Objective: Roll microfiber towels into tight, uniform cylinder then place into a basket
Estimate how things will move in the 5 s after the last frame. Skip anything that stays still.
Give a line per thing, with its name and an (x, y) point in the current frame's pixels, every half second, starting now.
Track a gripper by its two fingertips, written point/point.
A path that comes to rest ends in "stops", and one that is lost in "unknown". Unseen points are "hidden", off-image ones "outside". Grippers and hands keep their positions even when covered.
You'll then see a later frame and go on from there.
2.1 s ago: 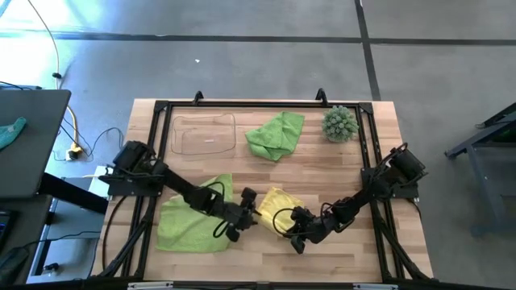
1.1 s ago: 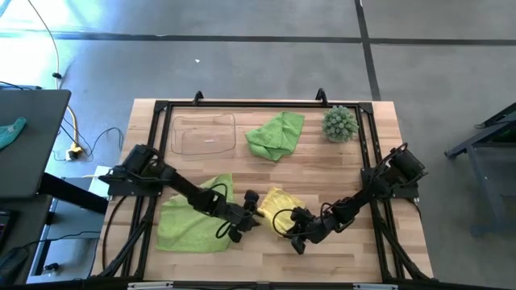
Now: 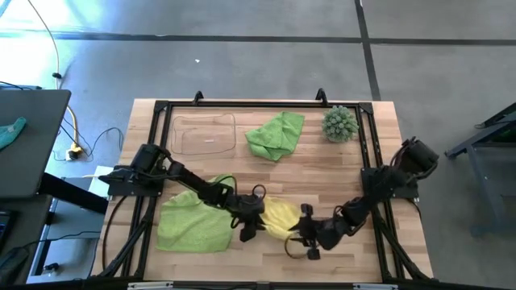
robot's left gripper: (261, 230)/(261, 233) (264, 228)/(265, 230) (265, 226)/(266, 228) (267, 225)/(267, 227) (268, 228)/(268, 231) (263, 232)/(260, 238) (268, 222)/(266, 228) (266, 216)/(265, 223) (262, 223)/(262, 224) stops
robot's right gripper: (289, 239)/(288, 232) (289, 238)/(289, 231) (294, 236)/(294, 229) (289, 240)/(290, 233) (292, 234)/(294, 227) (294, 231)/(295, 228) (293, 230)/(294, 228) (295, 229)/(296, 225) (295, 230)/(296, 223) (291, 238)/(291, 231) (291, 231)/(292, 222)

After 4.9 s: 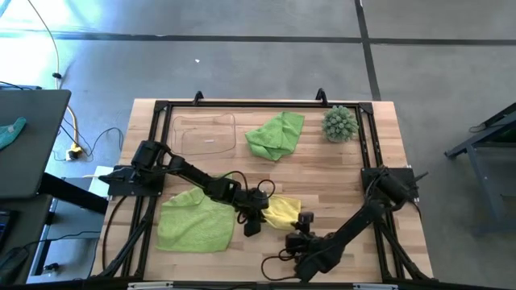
robot's left gripper: (263, 222)/(263, 223) (263, 222)/(262, 225) (258, 226)/(257, 233) (263, 221)/(261, 227) (268, 215)/(267, 221) (264, 221)/(263, 224) (261, 223)/(261, 223) (262, 223)/(262, 223) (262, 222)/(262, 223) (255, 215)/(254, 220) (256, 223)/(254, 228)
robot's right gripper: (291, 232)/(292, 223) (294, 228)/(295, 221) (294, 224)/(295, 217) (293, 225)/(294, 218) (289, 227)/(291, 221) (288, 227)/(289, 220) (293, 229)/(294, 222) (288, 237)/(287, 229) (286, 226)/(286, 218) stops

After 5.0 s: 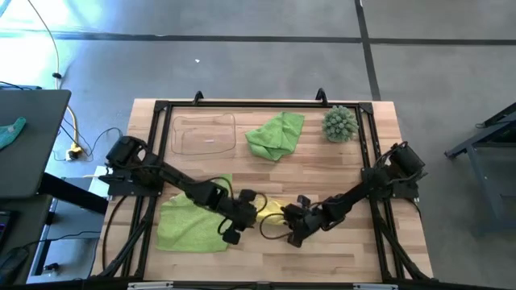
robot's left gripper: (256, 223)/(254, 228) (260, 216)/(258, 224) (260, 217)/(259, 222) (259, 218)/(259, 219) (259, 218)/(259, 219) (259, 218)/(259, 219) (259, 218)/(259, 219) (257, 212)/(256, 217) (260, 217)/(257, 224) (261, 213)/(259, 220) (258, 216)/(258, 221)
robot's right gripper: (287, 224)/(288, 223) (284, 224)/(284, 223) (284, 224)/(284, 223) (290, 227)/(290, 221) (289, 231)/(289, 222) (286, 236)/(286, 225) (286, 225)/(287, 216) (289, 224)/(289, 223) (286, 224)/(286, 224) (284, 224)/(284, 224) (293, 221)/(294, 215)

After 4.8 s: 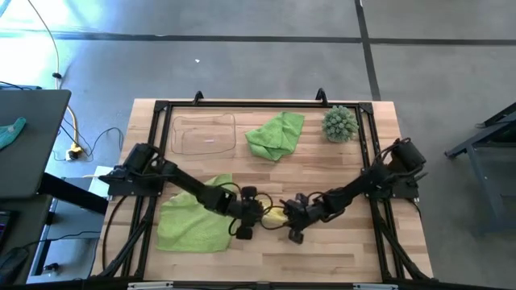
robot's left gripper: (258, 216)/(257, 222) (259, 214)/(259, 218) (260, 212)/(260, 216) (261, 209)/(260, 214) (260, 218)/(256, 225) (265, 206)/(263, 213) (265, 208)/(264, 215) (266, 207)/(266, 213) (268, 207)/(267, 215) (279, 210)/(276, 217) (282, 203)/(280, 214)
robot's right gripper: (286, 224)/(287, 220) (288, 227)/(288, 220) (284, 220)/(285, 213) (288, 224)/(291, 214) (290, 222)/(293, 215) (290, 221)/(292, 215) (297, 220)/(299, 212) (285, 222)/(285, 213) (289, 220)/(291, 210) stops

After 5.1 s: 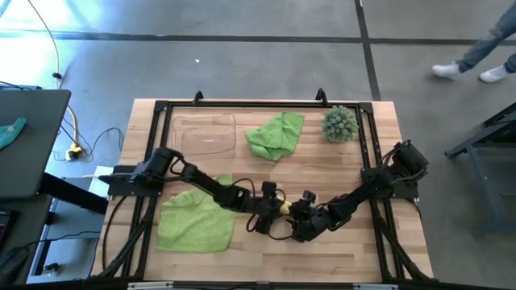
yellow microfiber towel: (279, 207) (280, 205) (279, 204) (262, 180) (230, 143) (208, 136) (210, 149) (208, 155) stops
robot's left gripper: (283, 202)/(281, 213) (277, 199)/(277, 207) (275, 206)/(275, 207) (262, 181)/(262, 182) (228, 140)/(229, 141) (209, 142)/(209, 143) (212, 151)/(213, 153) (209, 154)/(211, 159) (208, 149)/(210, 155) (223, 148)/(225, 155) (226, 171)/(228, 178)
robot's right gripper: (286, 220)/(289, 210) (291, 224)/(294, 214) (299, 220)/(301, 209) (303, 216)/(305, 204) (307, 211)/(309, 200) (309, 209)/(311, 198) (308, 206)/(310, 195) (308, 206)/(310, 195) (305, 197)/(308, 186) (290, 170)/(294, 159) (273, 164)/(275, 154)

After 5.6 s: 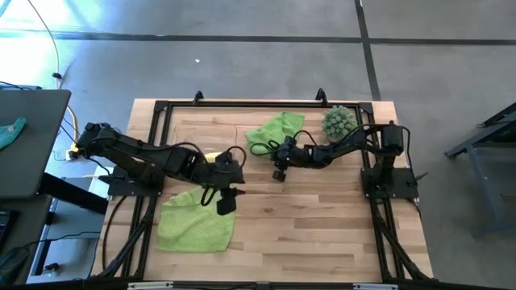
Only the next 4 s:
green microfiber towel: (276, 136) (282, 157) (288, 179) (293, 195) (293, 192) (293, 190) (290, 177) (289, 170) (286, 165)
robot's left gripper: (245, 183)/(246, 192) (249, 186)/(249, 194) (264, 191)/(263, 200) (283, 212)/(279, 221) (299, 217)/(296, 226) (297, 190)/(298, 199) (285, 180)/(288, 188) (277, 166)/(281, 172) (287, 161)/(293, 168)
robot's right gripper: (271, 159)/(271, 158) (276, 174)/(276, 174) (290, 200)/(290, 200) (306, 223)/(306, 223) (305, 224)/(305, 224) (298, 173)/(298, 173) (295, 144)/(295, 144) (293, 148)/(293, 148) (294, 144)/(294, 144)

